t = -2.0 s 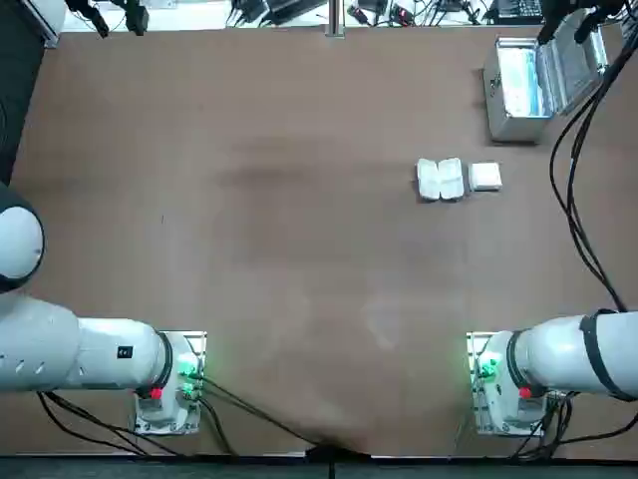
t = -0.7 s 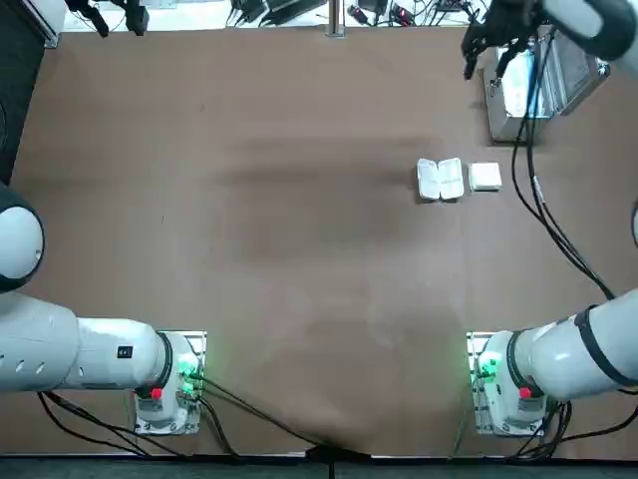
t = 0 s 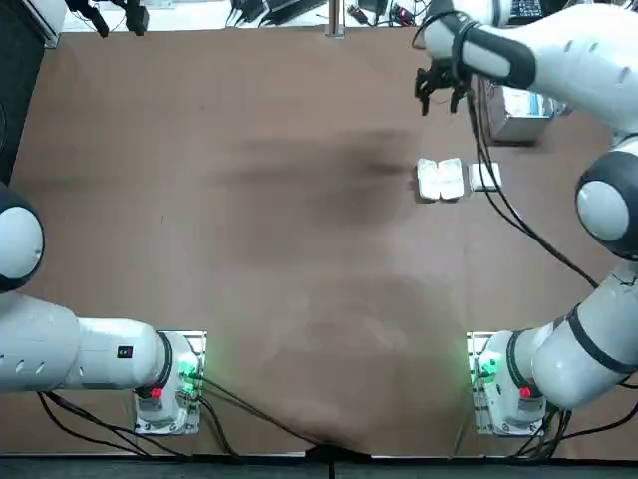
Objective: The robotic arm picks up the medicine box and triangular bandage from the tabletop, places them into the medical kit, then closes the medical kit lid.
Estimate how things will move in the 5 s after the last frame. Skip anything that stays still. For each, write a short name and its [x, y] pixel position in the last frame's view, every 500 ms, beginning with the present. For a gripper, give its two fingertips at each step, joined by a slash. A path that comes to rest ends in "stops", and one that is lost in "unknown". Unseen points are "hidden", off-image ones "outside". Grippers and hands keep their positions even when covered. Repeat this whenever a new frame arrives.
white plastic medicine box: [440, 180] [440, 180] [440, 180] [441, 180] [443, 178] [445, 168] [462, 122] [496, 100] [516, 88] [533, 80] [542, 75]
right gripper: [425, 115]/[453, 112] [407, 150]/[432, 147] [406, 171]/[431, 167] [414, 181]/[432, 177] [418, 178]/[425, 176] [420, 165]/[427, 163] [433, 118]/[440, 116] [468, 98]/[475, 96] [488, 84]/[495, 82] [505, 79]/[512, 77] [515, 77]/[522, 75]

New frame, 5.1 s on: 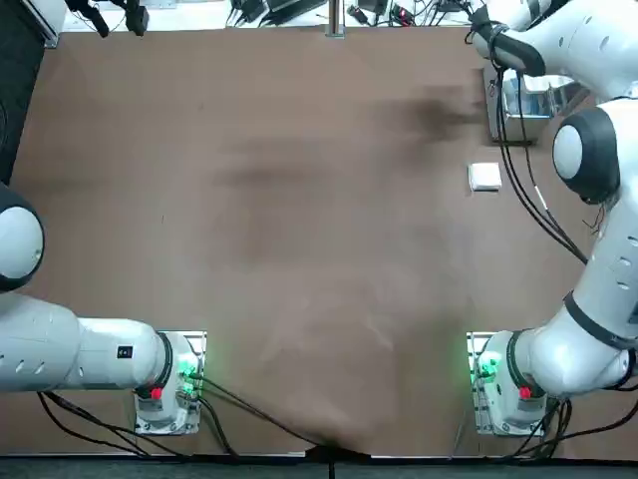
white plastic medicine box: [543, 75] [546, 82] [547, 89] [541, 94] [536, 95] stops
right gripper: [516, 77]/[523, 75] [519, 84]/[526, 82] [519, 90]/[527, 88] [514, 91]/[533, 88] [516, 88]/[542, 85] [521, 84]/[550, 81] [520, 80]/[550, 76] [519, 73]/[550, 68] [501, 88]/[530, 82] [476, 115]/[502, 109] [456, 145]/[480, 141]

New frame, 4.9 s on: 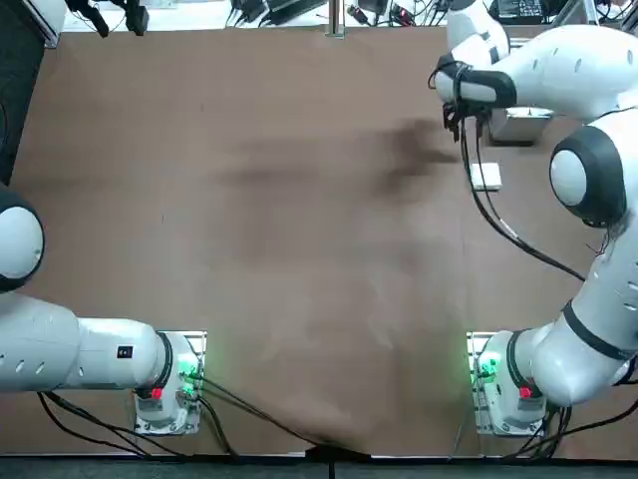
white triangular bandage packet: [484, 177] [484, 177] [484, 177] [485, 177] [484, 174] [478, 155] [476, 108] [496, 64] [520, 55] [535, 48] [538, 48]
right gripper: [456, 141]/[480, 138] [459, 161]/[479, 158] [462, 172]/[476, 170] [466, 175]/[472, 174] [467, 170]/[472, 169] [470, 139]/[475, 138] [480, 93]/[485, 92] [509, 50]/[514, 49] [532, 35]/[537, 34] [539, 33]/[544, 32] [541, 36]/[546, 35]

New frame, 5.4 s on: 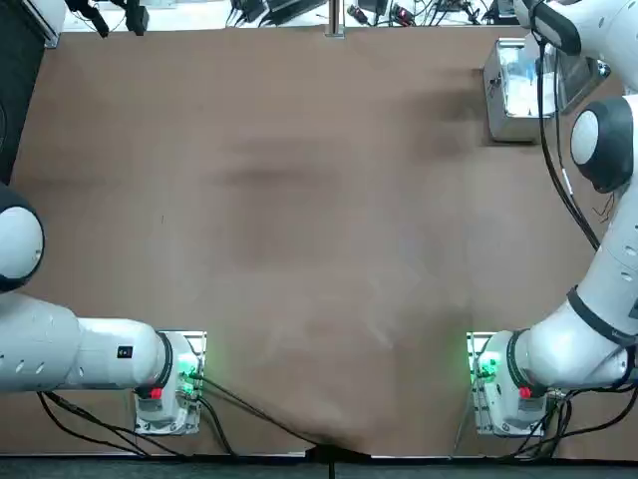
white triangular bandage packet: [541, 49] [544, 52] [547, 56] [547, 56] [544, 57] [536, 60] [524, 61] stops
right gripper: [542, 38]/[547, 37] [544, 40]/[549, 39] [545, 43]/[550, 42] [545, 43]/[550, 42] [542, 45]/[547, 44] [533, 49]/[539, 48] [525, 50]/[540, 48] [530, 43]/[549, 41] [556, 40]/[574, 37] [582, 36]/[599, 33] [604, 35]/[620, 32]

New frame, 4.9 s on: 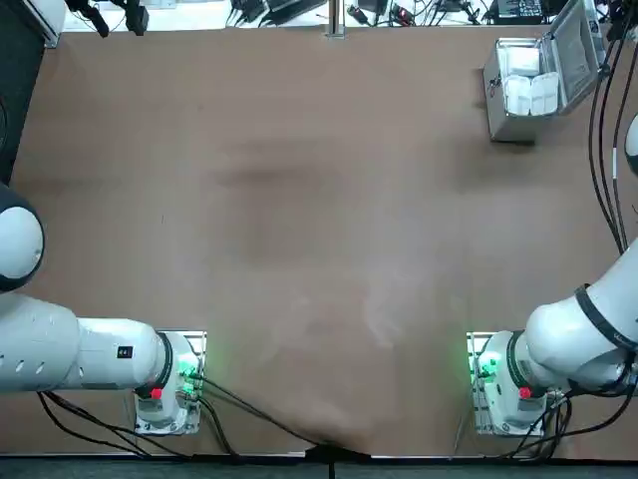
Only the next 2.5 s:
silver medical kit with hinged lid: [543, 76] [540, 74] [524, 84] stops
right gripper: [604, 33]/[620, 30] [598, 42]/[614, 37] [567, 37]/[579, 34] [552, 33]/[565, 30] [535, 24]/[559, 20] [525, 19]/[560, 15]

